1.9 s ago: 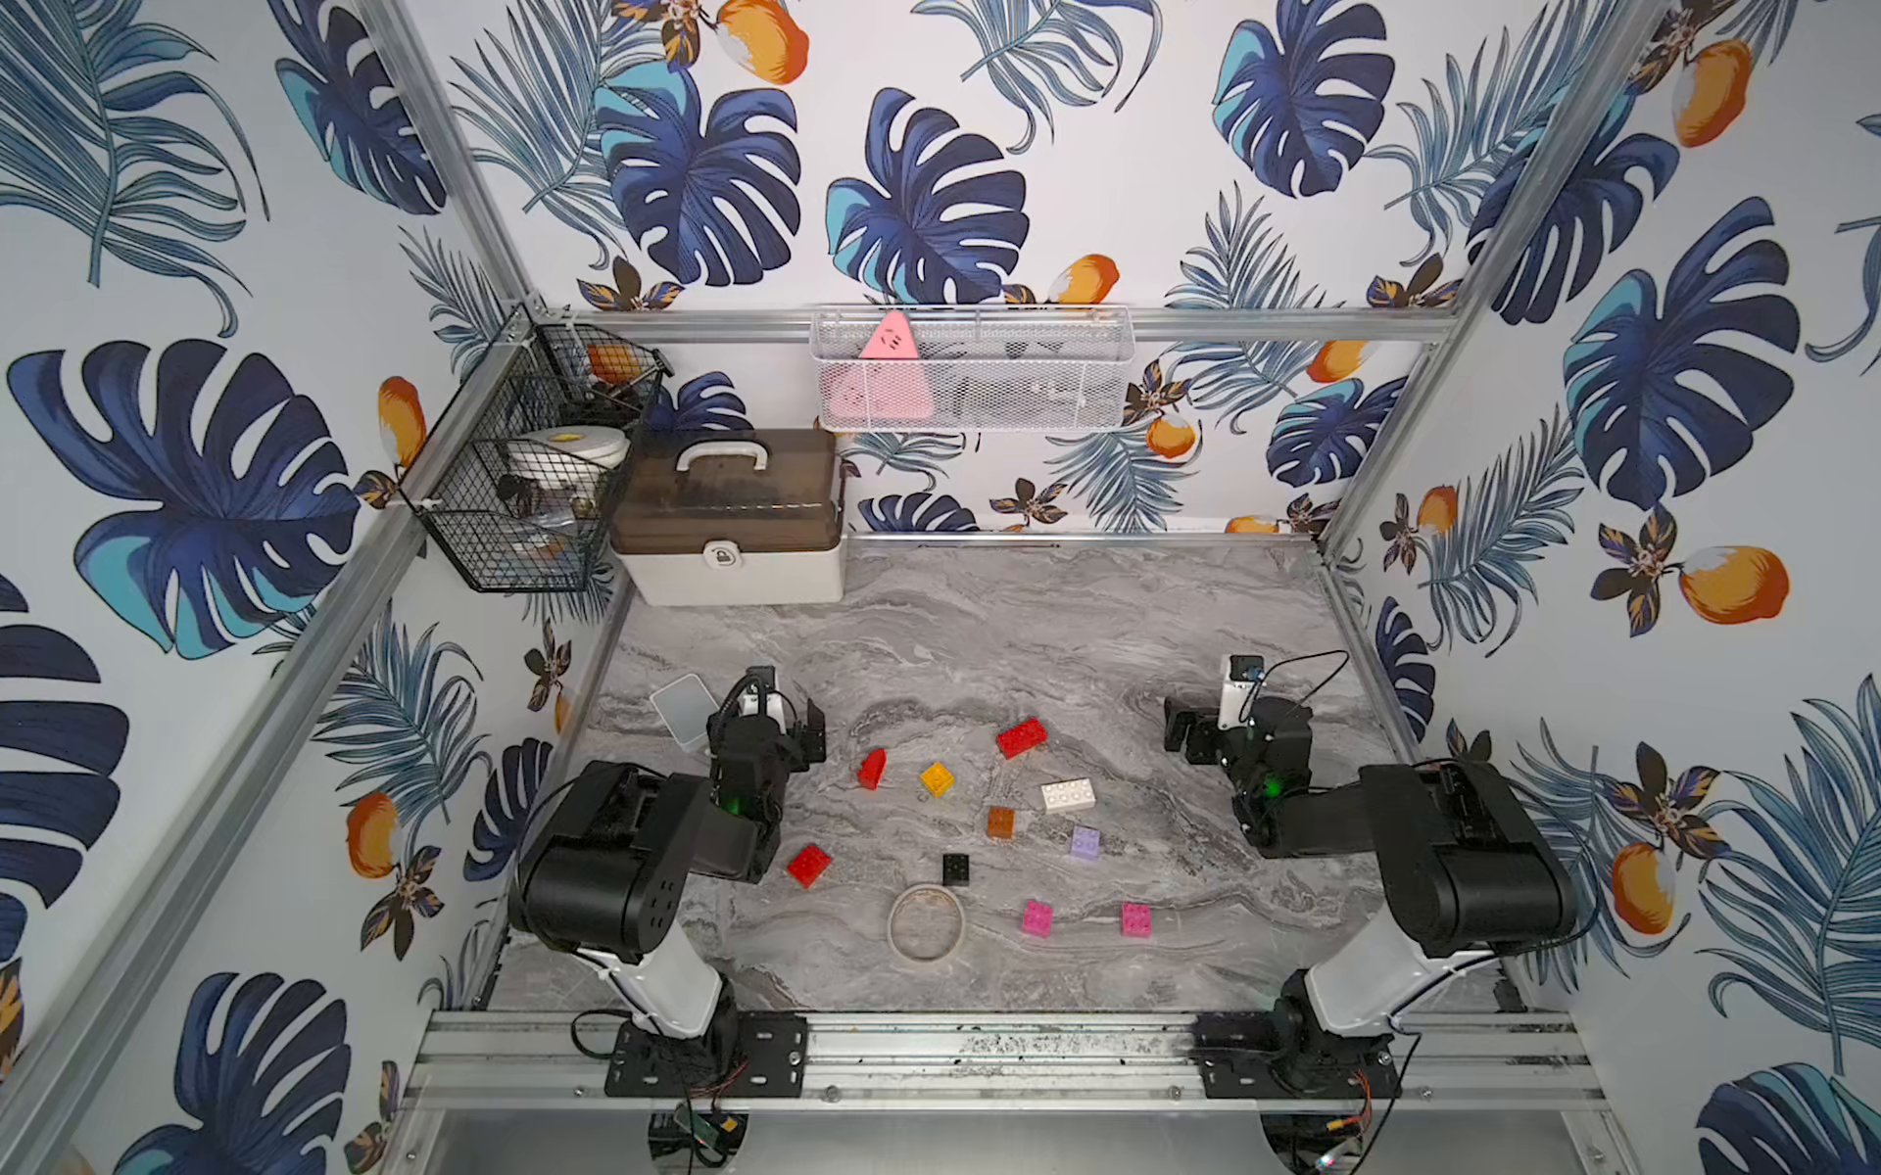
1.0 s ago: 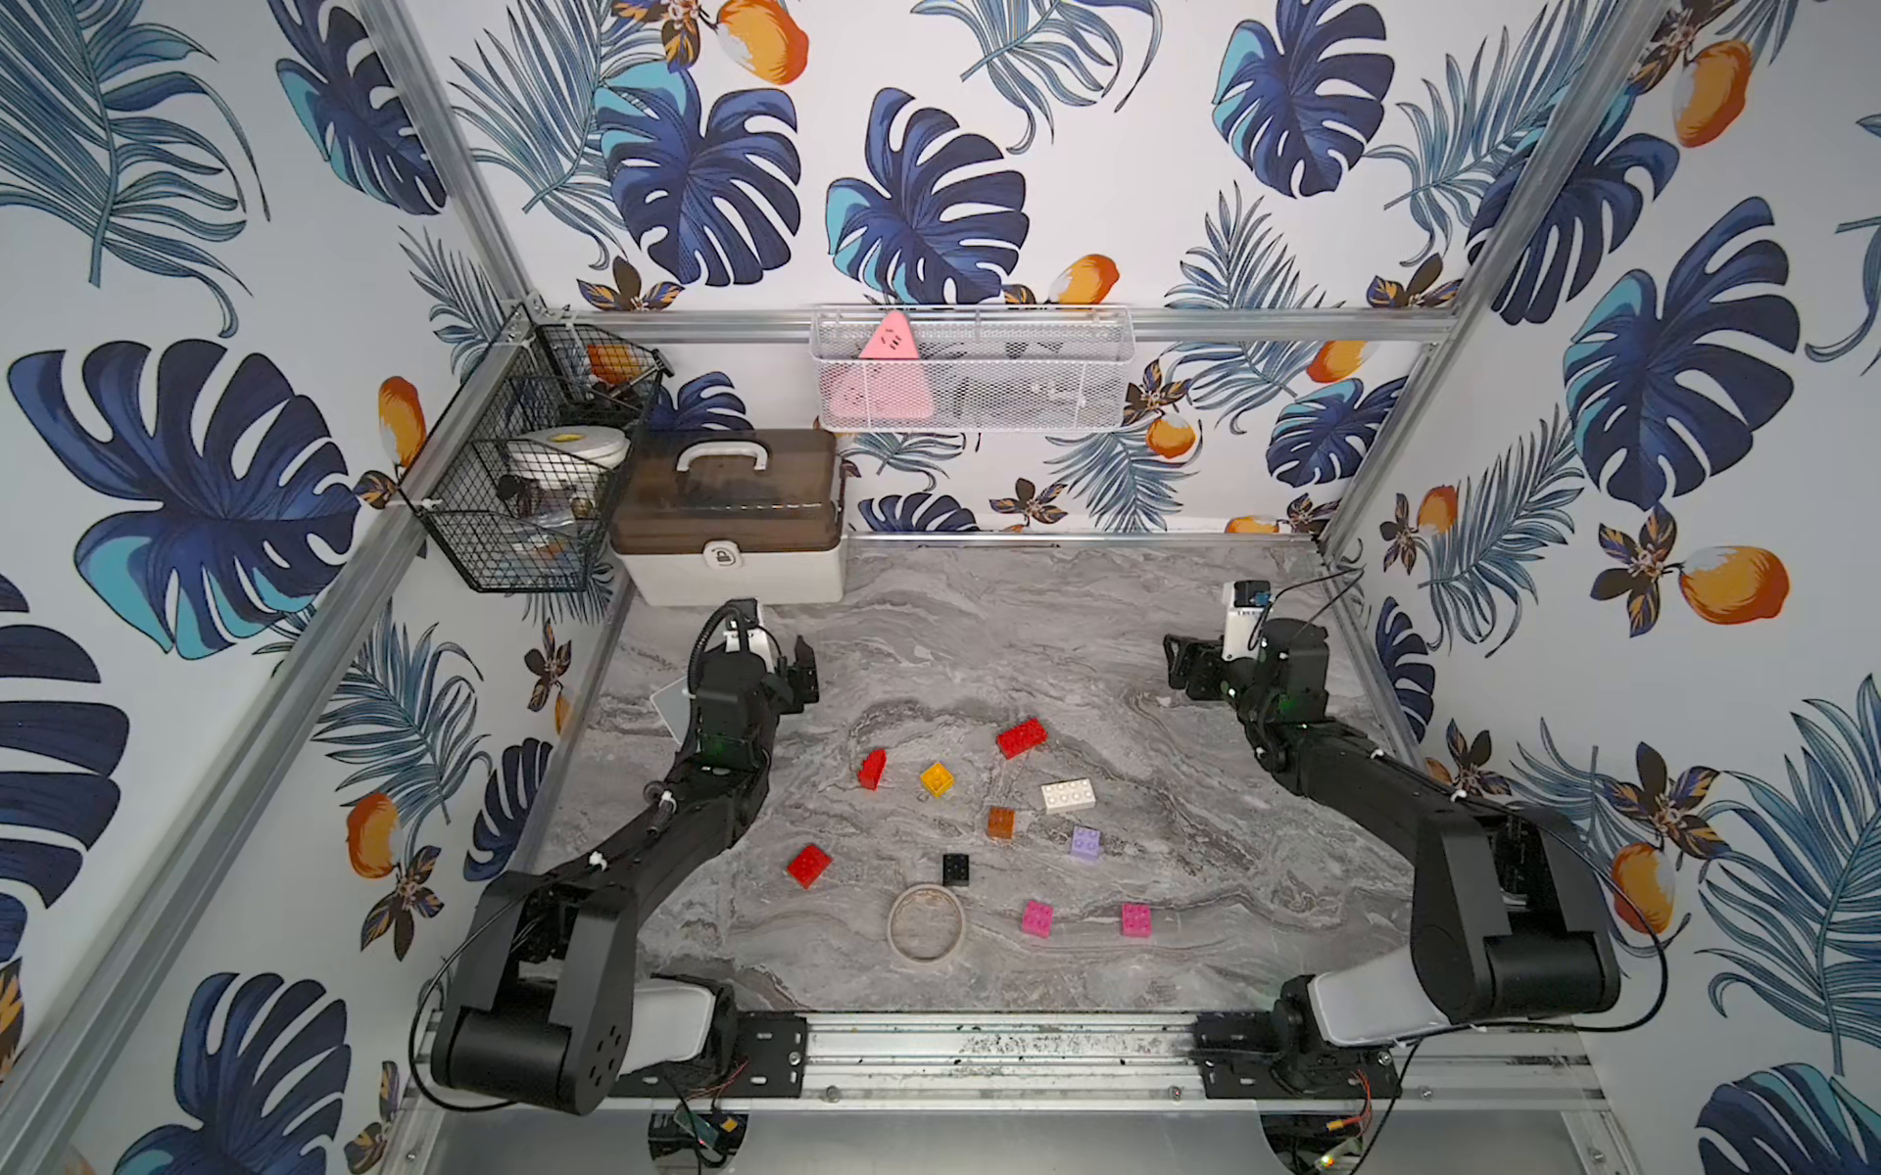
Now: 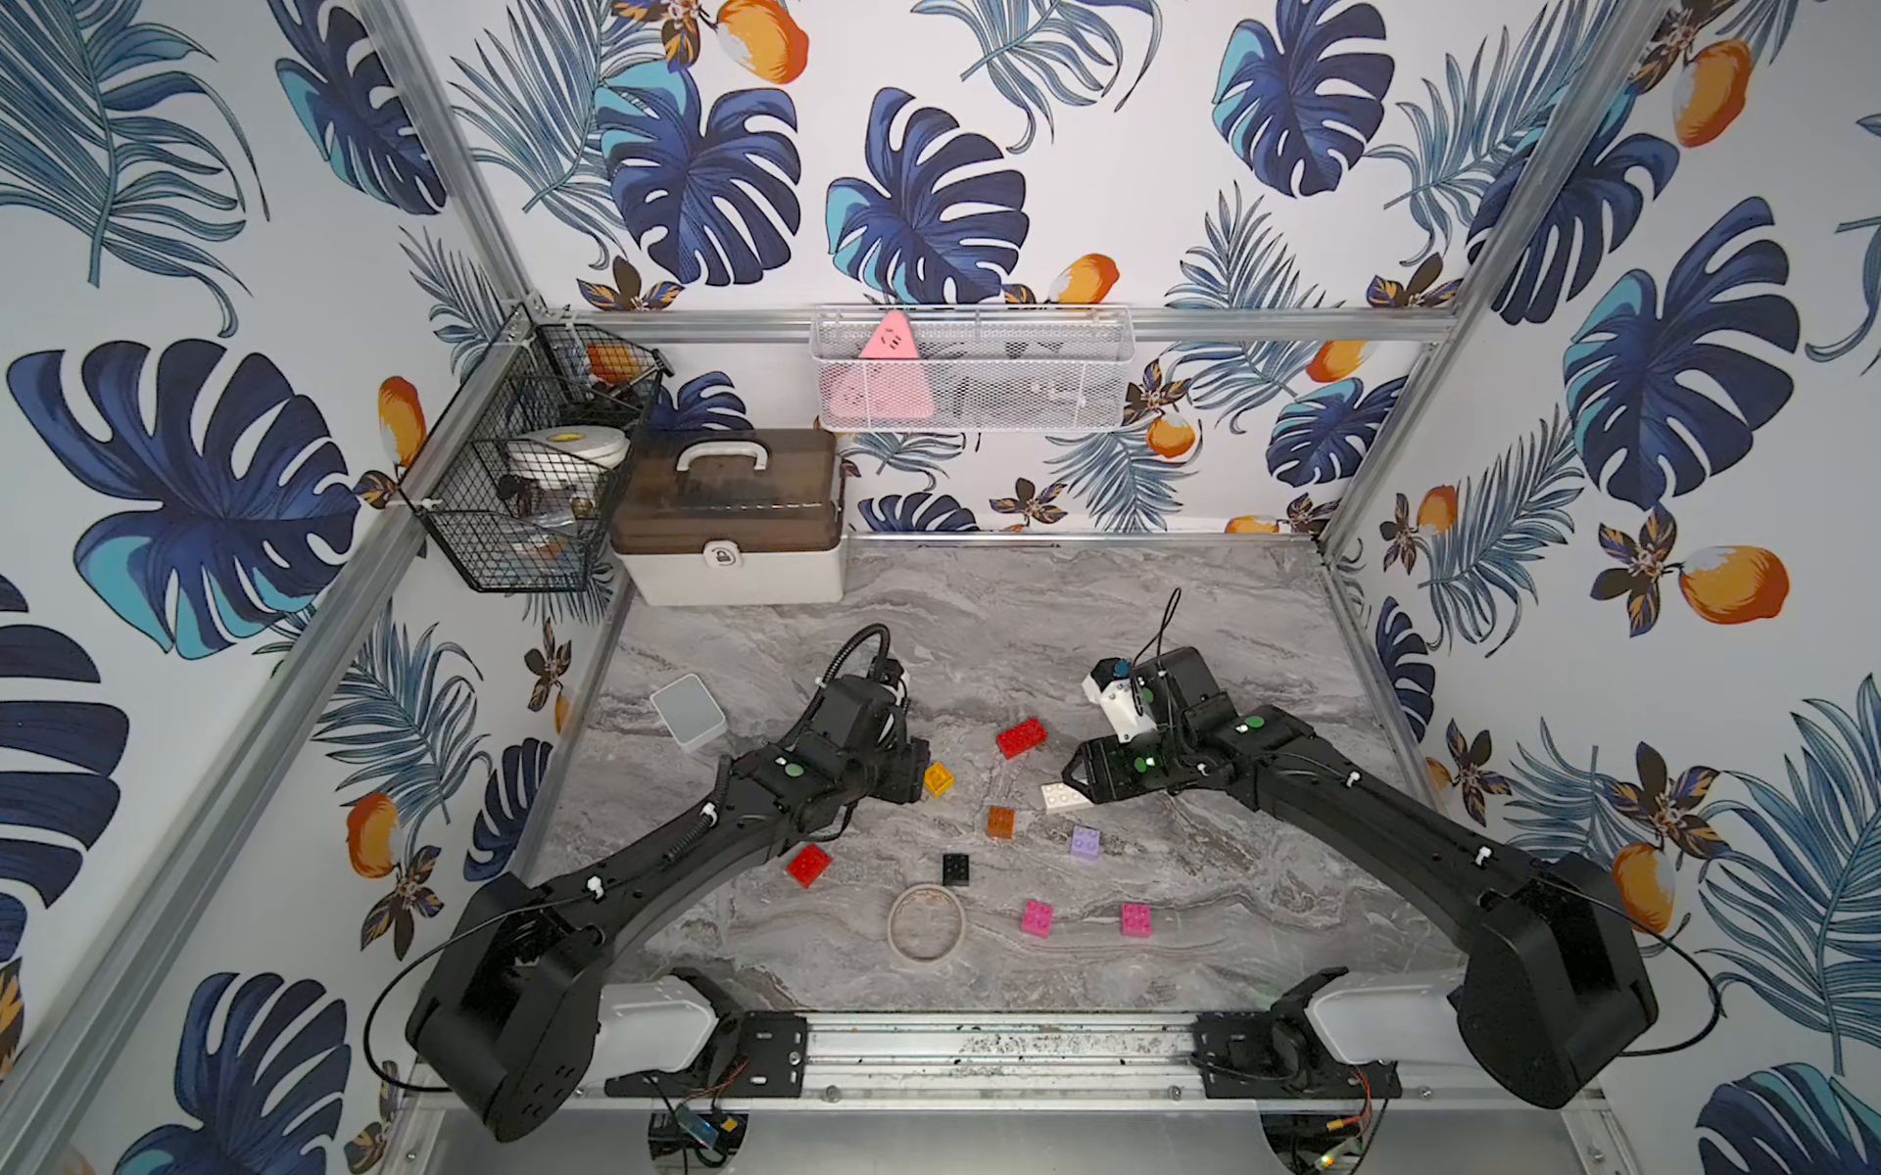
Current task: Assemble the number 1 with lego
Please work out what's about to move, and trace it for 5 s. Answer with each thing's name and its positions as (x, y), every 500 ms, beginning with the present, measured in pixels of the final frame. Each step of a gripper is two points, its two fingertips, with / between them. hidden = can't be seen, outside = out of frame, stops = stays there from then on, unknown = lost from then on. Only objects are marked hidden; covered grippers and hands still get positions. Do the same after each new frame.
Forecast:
small yellow lego brick: (937, 778) hidden hidden hidden (973, 728) (990, 725) (1006, 714) (1012, 707) (1016, 703) (1029, 696) (1042, 712)
robot's left gripper: (881, 747)/(929, 759) (923, 761)/(969, 784) (926, 773)/(961, 795) (930, 776)/(951, 788) (950, 730)/(972, 728) (993, 723)/(1010, 711) (1004, 716)/(1019, 700) (1006, 713)/(1020, 697) (1008, 713)/(1023, 696) (963, 692)/(994, 673) (889, 723)/(928, 725)
robot's right gripper: (1065, 776)/(1102, 767) (1061, 789)/(1102, 780) (1059, 793)/(1098, 784) (1060, 796)/(1095, 787) (1042, 789)/(1066, 776) (1010, 735)/(1028, 716) (1007, 725)/(1021, 707) (1004, 722)/(1018, 703) (1006, 710)/(1015, 697) (1018, 696)/(1033, 686) (1036, 713)/(1056, 706)

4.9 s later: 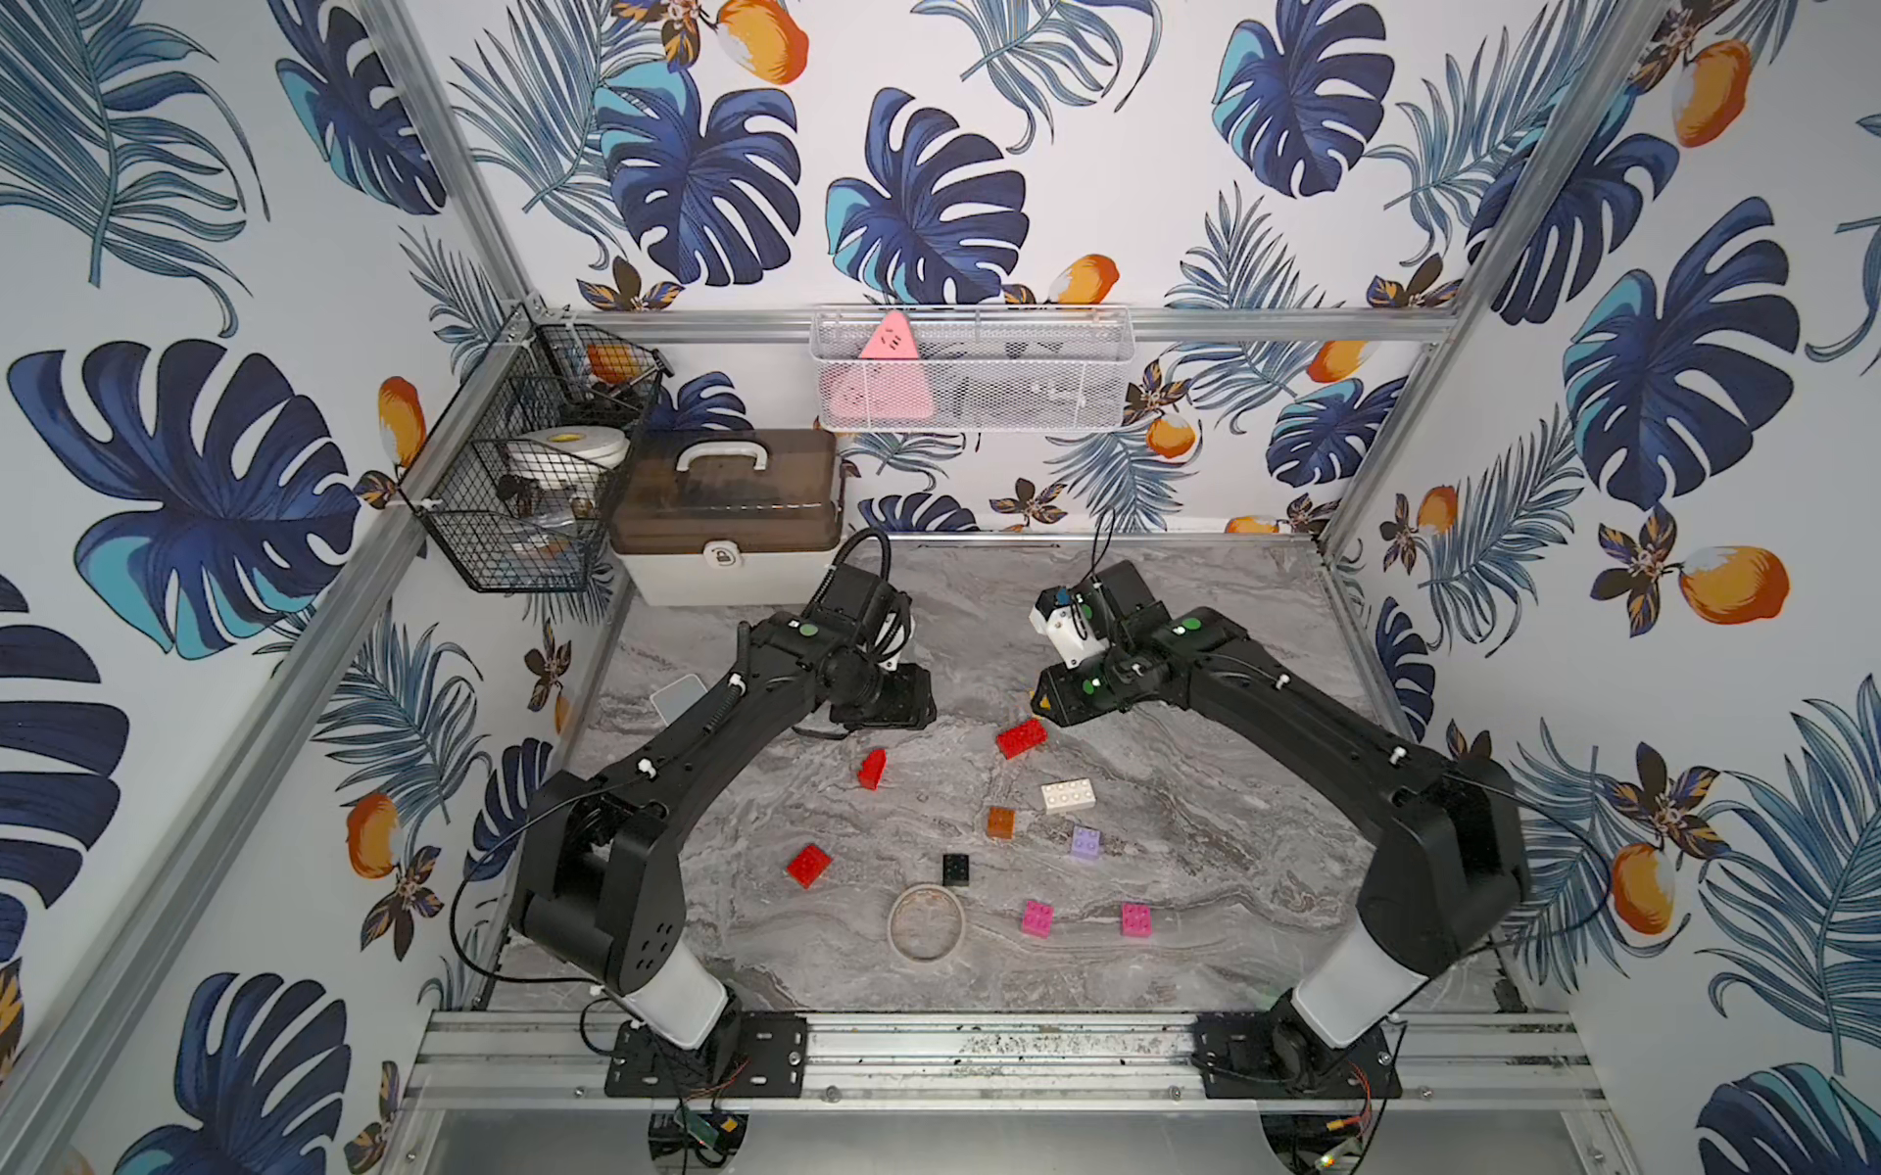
small yellow lego brick: (1040, 708) (1046, 728) (1034, 735) (1030, 736) (1030, 733) (1023, 730) (1026, 735) (1035, 747) (1045, 759) (1050, 764) (1029, 737)
robot's left gripper: (897, 715)/(935, 715) (873, 741)/(911, 750) (854, 728)/(893, 737) (844, 724)/(883, 734) (846, 725)/(885, 736) (851, 727)/(890, 740) (853, 728)/(891, 743) (874, 735)/(913, 750) (905, 739)/(957, 742) stops
robot's right gripper: (1034, 707)/(1055, 700) (1032, 728)/(1052, 720) (1008, 740)/(1027, 730) (1018, 732)/(1036, 721) (1020, 736)/(1037, 724) (1010, 725)/(1028, 714) (1004, 727)/(1029, 711) (1027, 750)/(1064, 732) (1027, 752)/(1064, 744) (1032, 761)/(1061, 755) (1029, 744)/(1048, 740)

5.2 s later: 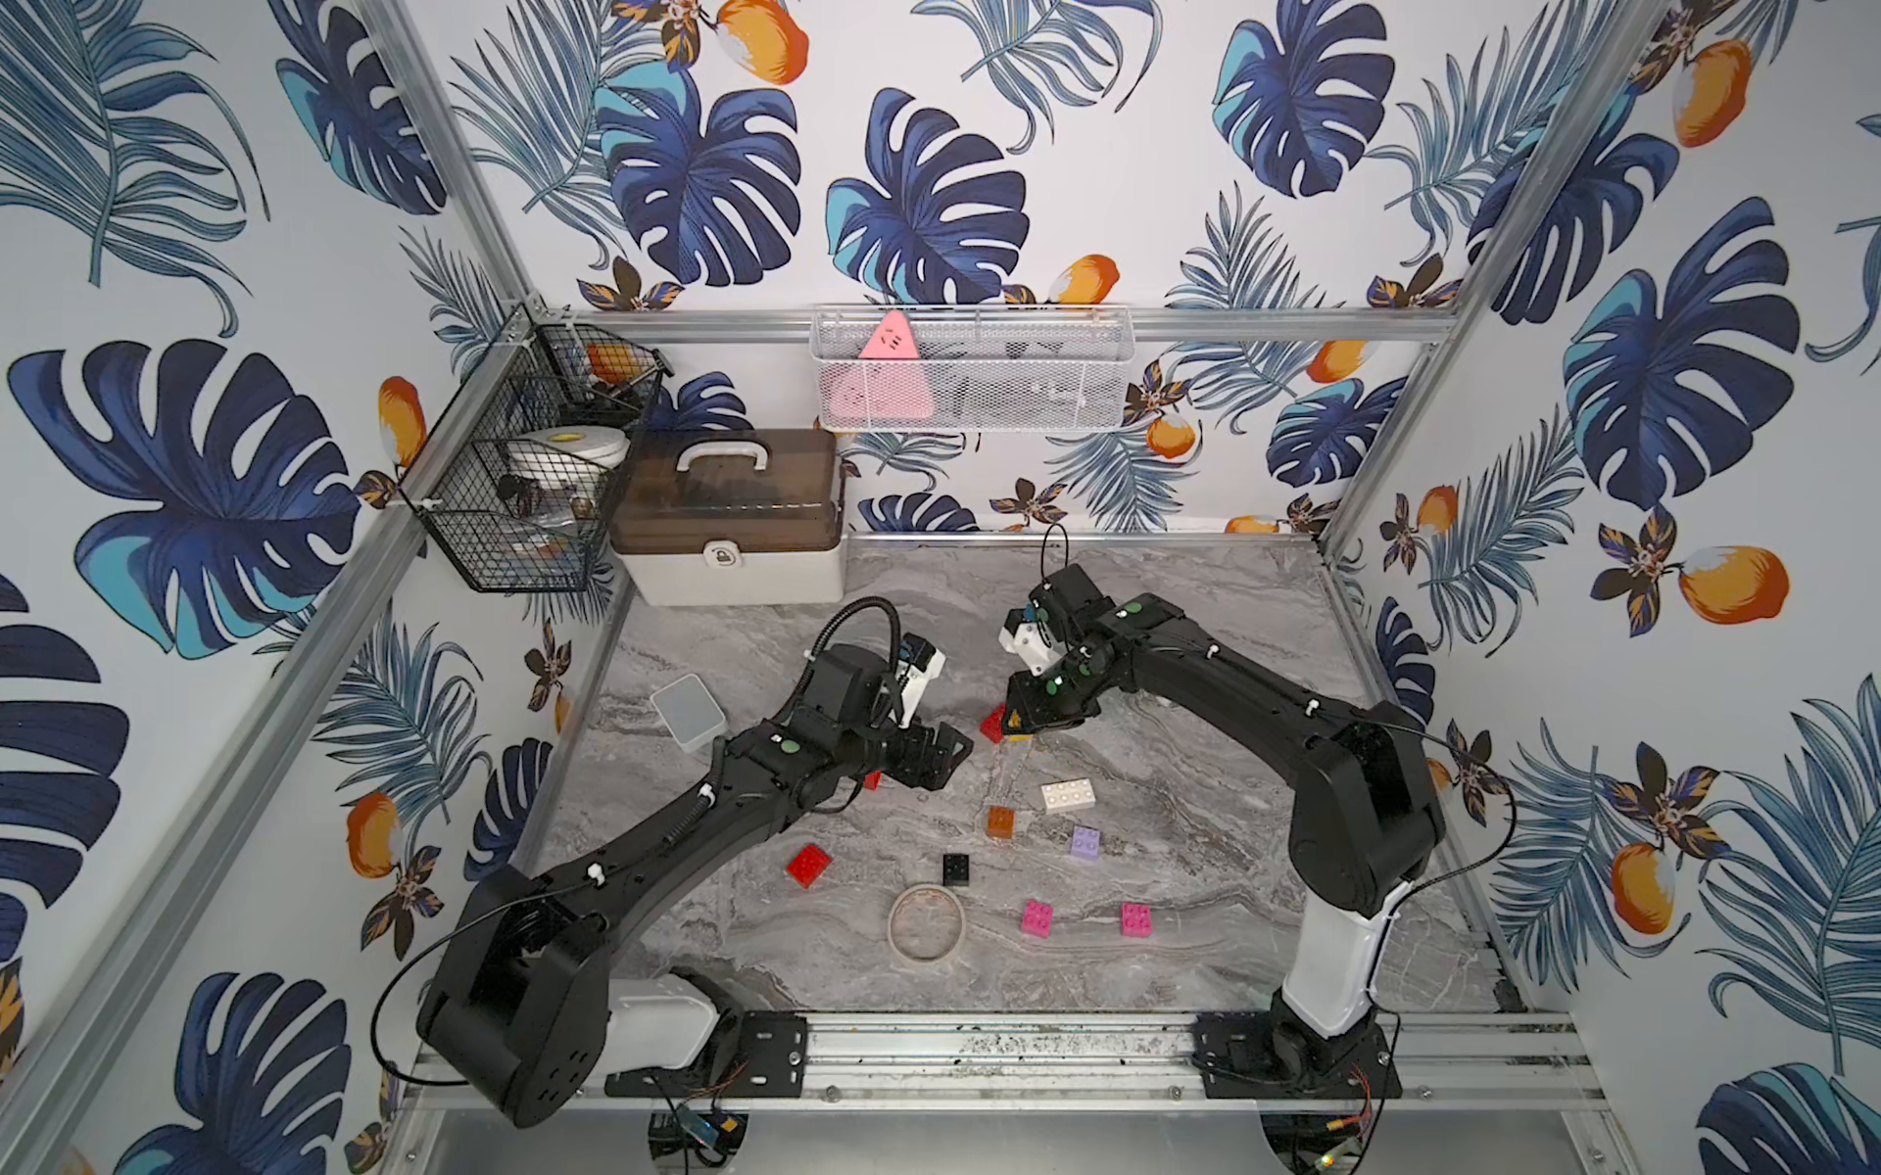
small yellow lego brick: (1014, 717) (995, 715) (986, 710) (986, 708) (985, 702) (973, 673) (1002, 679) hidden hidden hidden (1002, 717)
robot's left gripper: (922, 724)/(971, 748) (942, 689)/(980, 738) (966, 684)/(992, 735) (974, 689)/(989, 720) (977, 686)/(988, 707) (965, 675)/(979, 691) (996, 692)/(1013, 706) (1003, 709)/(1019, 720) stops
robot's right gripper: (1005, 729)/(1024, 726) (979, 709)/(988, 713) (974, 699)/(977, 705) (973, 698)/(975, 706) (972, 689)/(975, 706) (1029, 648)/(1042, 670) (1066, 713)/(1096, 727) (1072, 732)/(1104, 745) stops

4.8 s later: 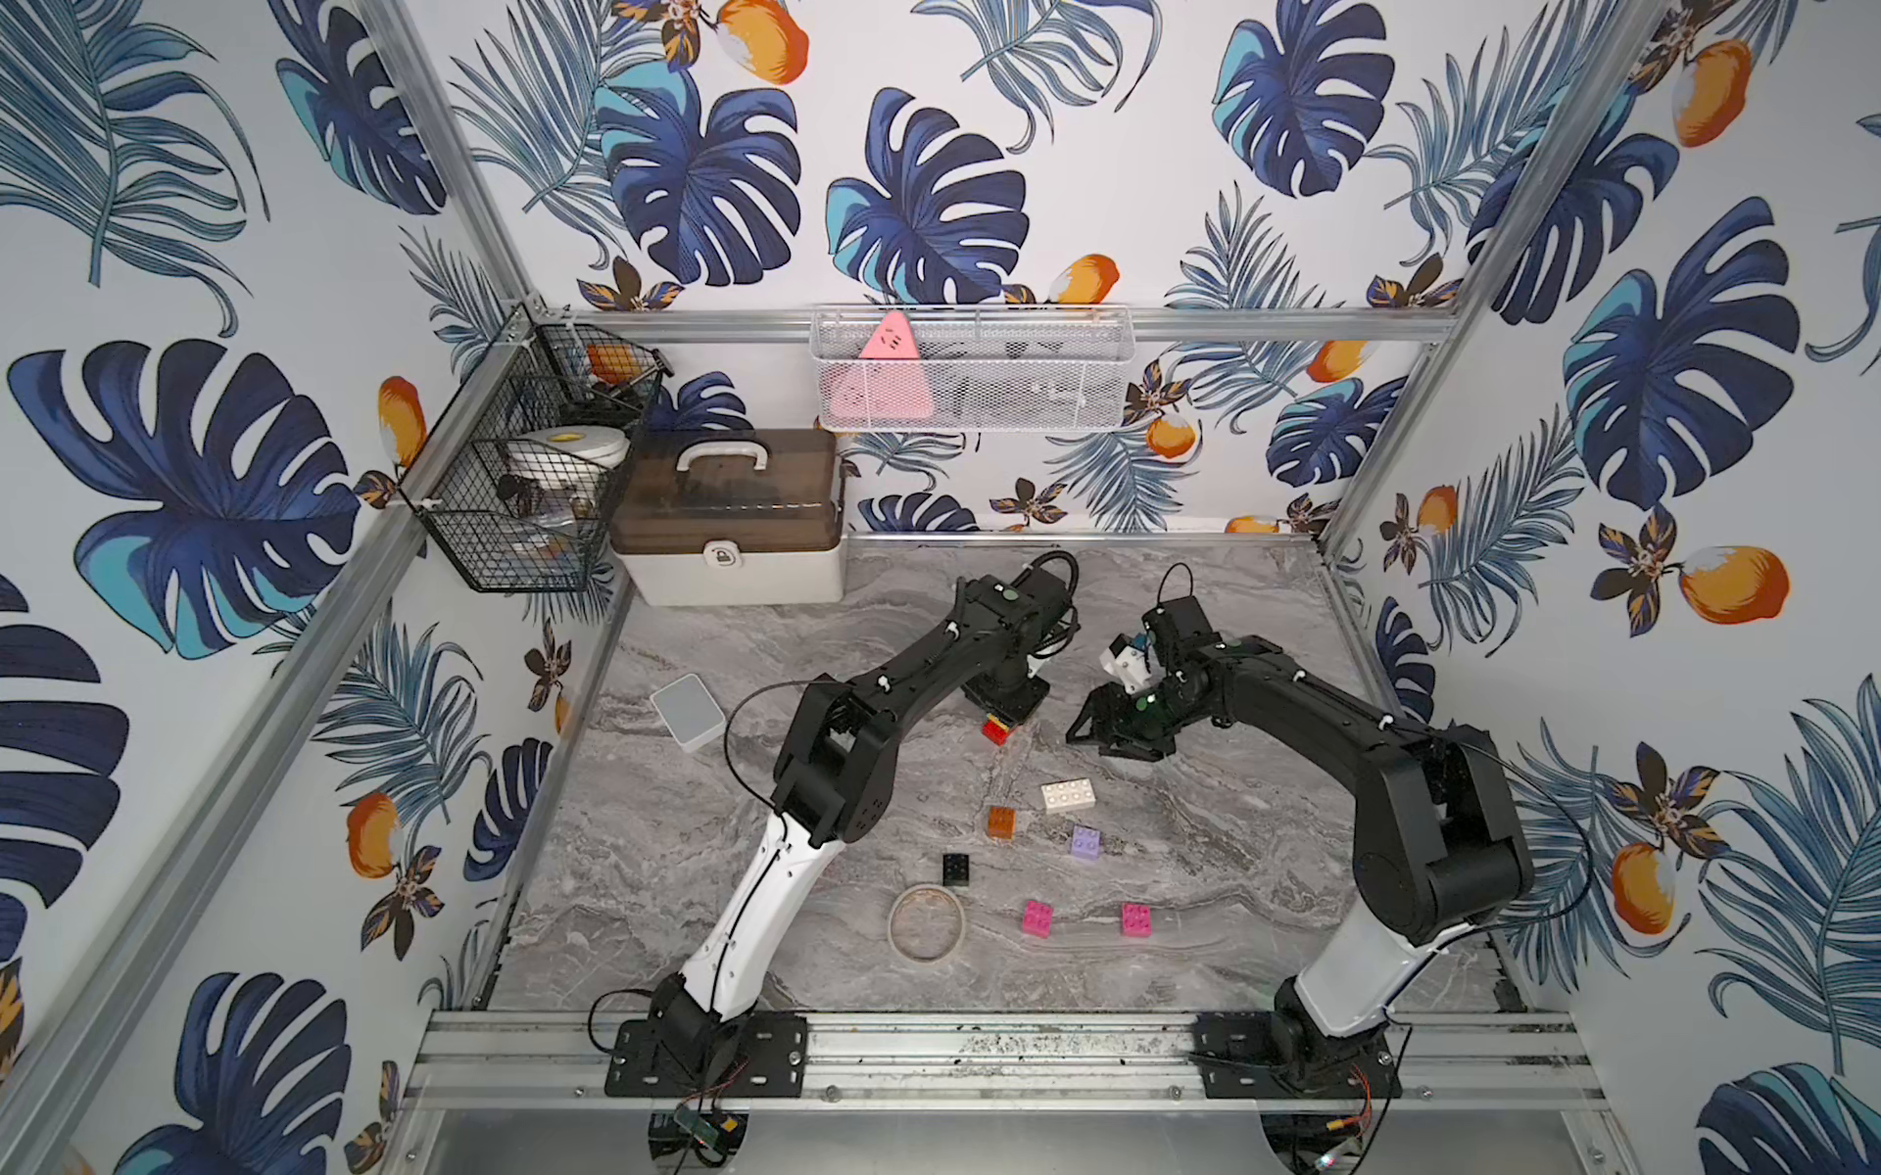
robot's left gripper: (994, 710)/(1011, 721) (991, 713)/(1007, 725) (989, 720)/(1004, 733) (987, 724)/(1003, 737) (986, 724)/(1002, 738) (989, 726)/(1006, 739) (991, 725)/(1007, 739) (991, 725)/(1008, 740) (1002, 729)/(1019, 743) (1002, 741)/(1033, 759) (970, 719)/(1003, 728)

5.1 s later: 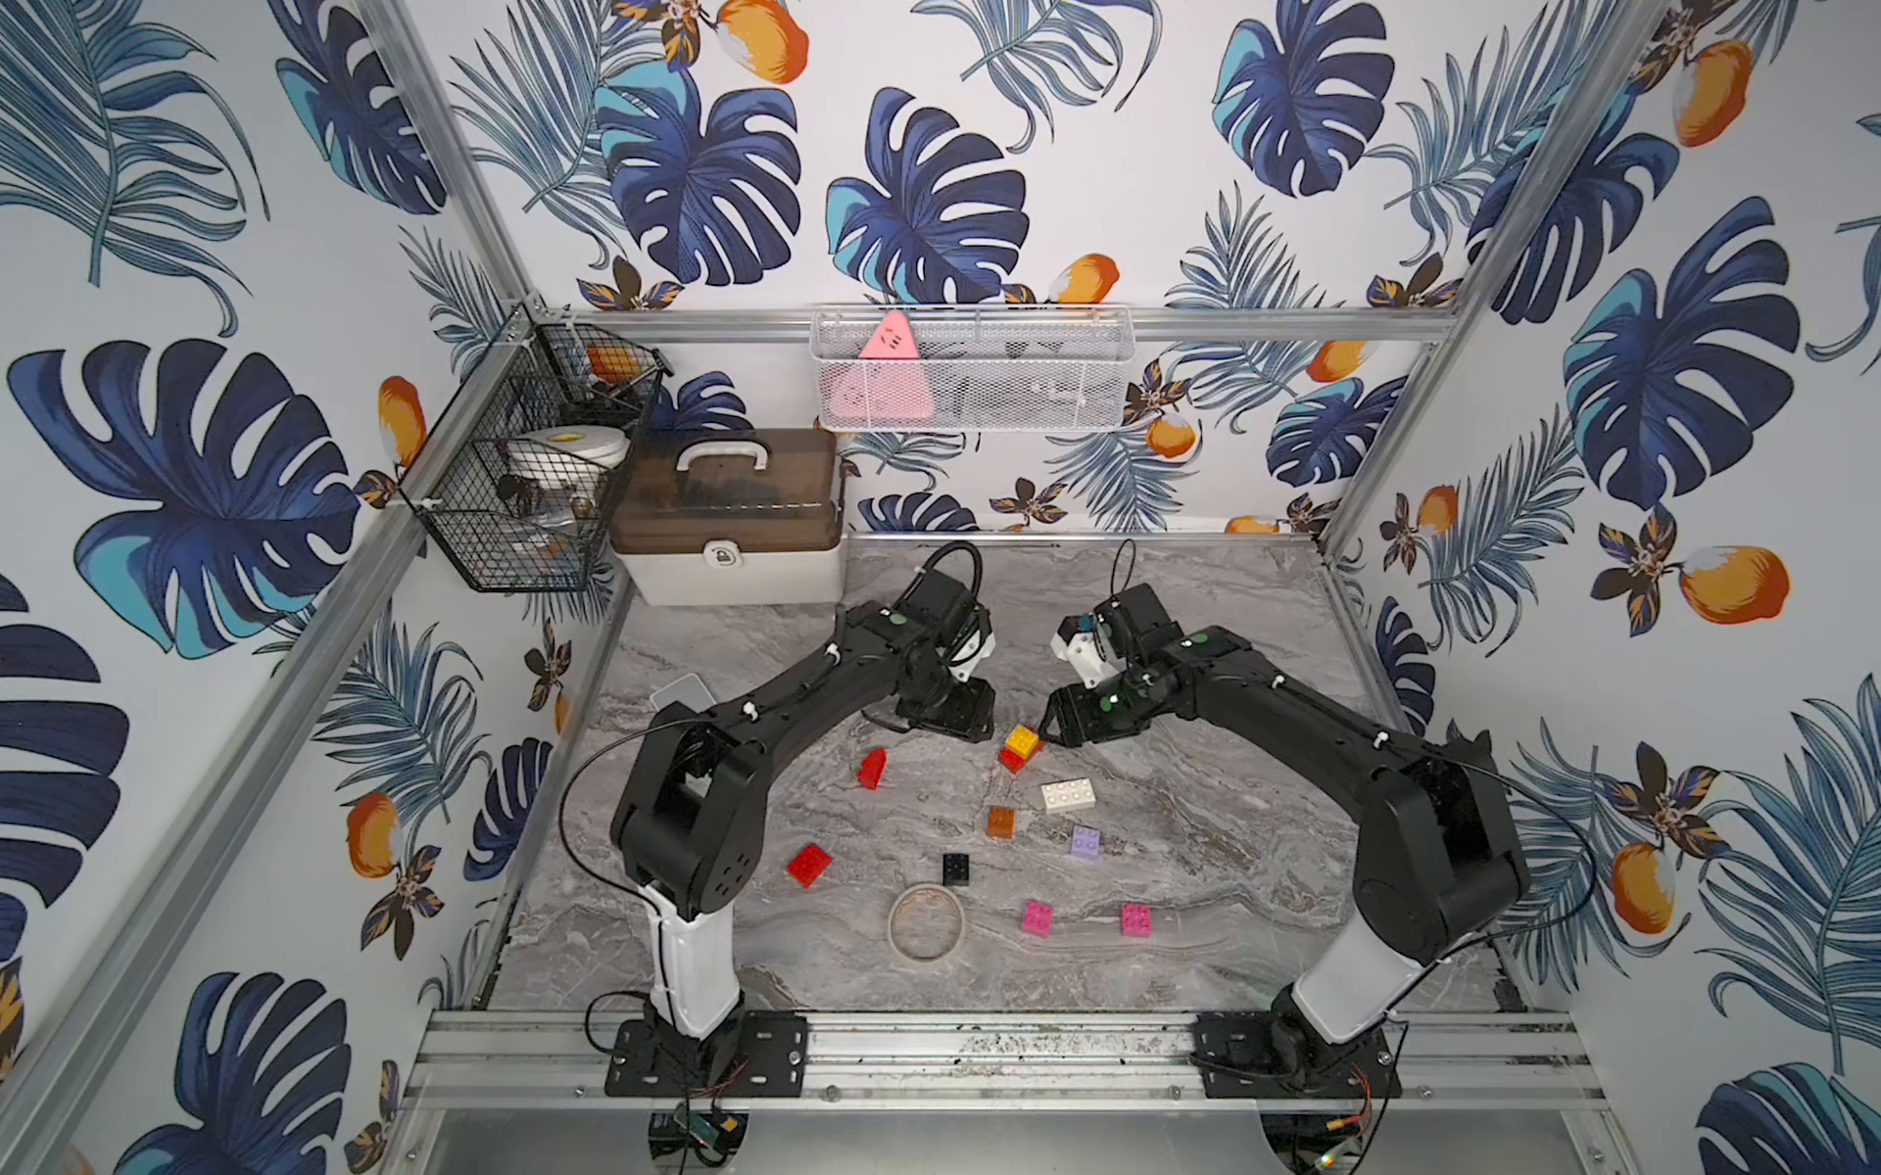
robot's left gripper: (959, 726)/(991, 734) (948, 724)/(977, 729) (949, 713)/(977, 721) (949, 713)/(977, 721) (949, 713)/(976, 721) (952, 714)/(978, 722) (953, 716)/(979, 724) (953, 717)/(979, 725) (967, 722)/(990, 731) (1009, 760)/(1009, 760) (1028, 737)/(1029, 737)
robot's right gripper: (1041, 735)/(1076, 729) (1019, 753)/(1047, 733) (1015, 755)/(1042, 731) (1010, 750)/(1036, 725) (1012, 747)/(1028, 731) (1011, 750)/(1027, 736) (1006, 741)/(1022, 727) (1011, 744)/(1028, 731) (1015, 746)/(1033, 735) (1022, 726)/(1043, 724) (1026, 722)/(1047, 721)

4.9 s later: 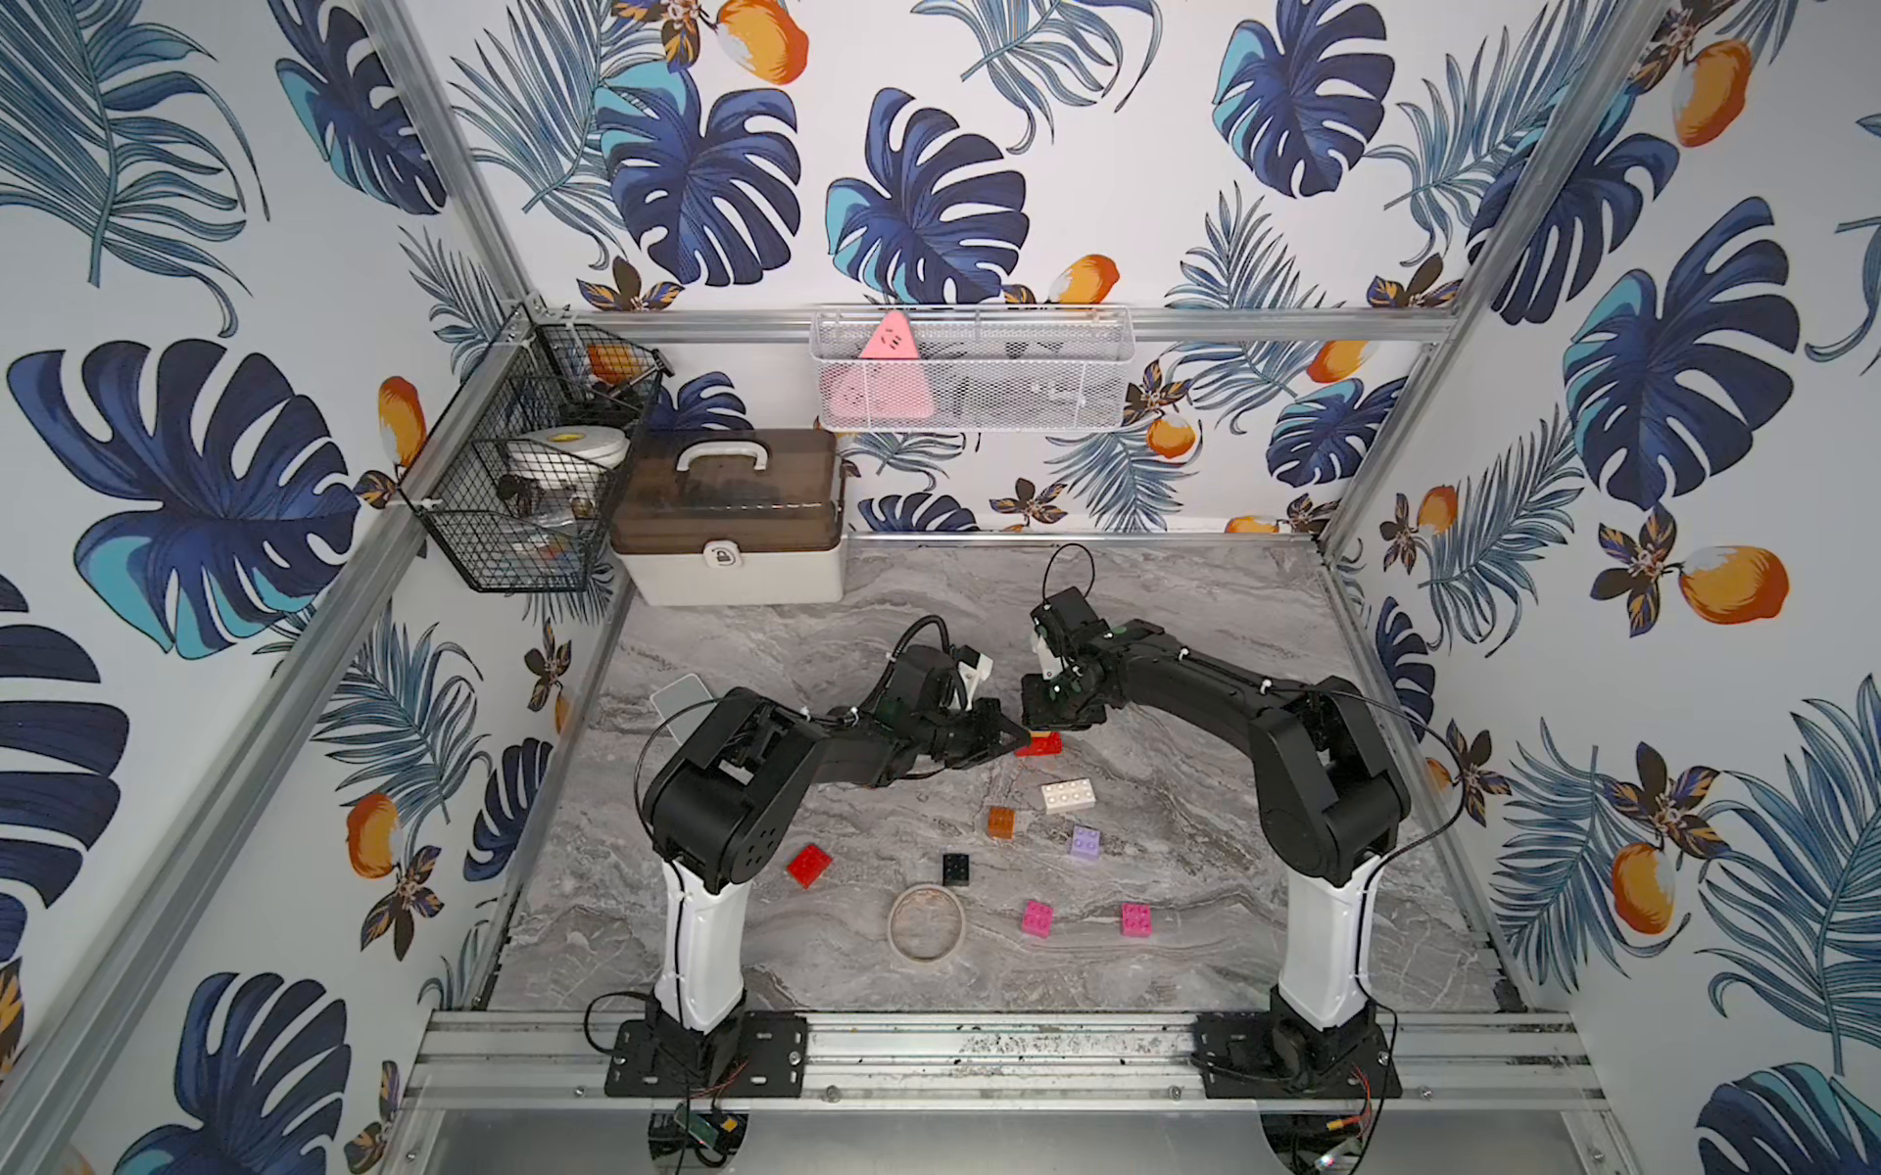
robot's left gripper: (1028, 739)/(1029, 739) (1023, 740)/(1024, 740) (1022, 744)/(1023, 744) (1015, 740)/(1028, 737) (1003, 720)/(1009, 719) (988, 719)/(993, 718) (983, 709)/(988, 708) (975, 706)/(980, 705) (966, 695)/(974, 694) (919, 686)/(952, 686) (893, 695)/(927, 697)
robot's right gripper: (1026, 722)/(1047, 721) (1024, 723)/(1045, 723) (1029, 724)/(1050, 724) (1034, 732)/(1056, 732) (1027, 735)/(1049, 734) (1025, 733)/(1047, 733) (1019, 737)/(1041, 735) (1012, 729)/(1034, 726) (1002, 708)/(1043, 703) (1041, 765)/(1072, 761) (1031, 825)/(1071, 823)

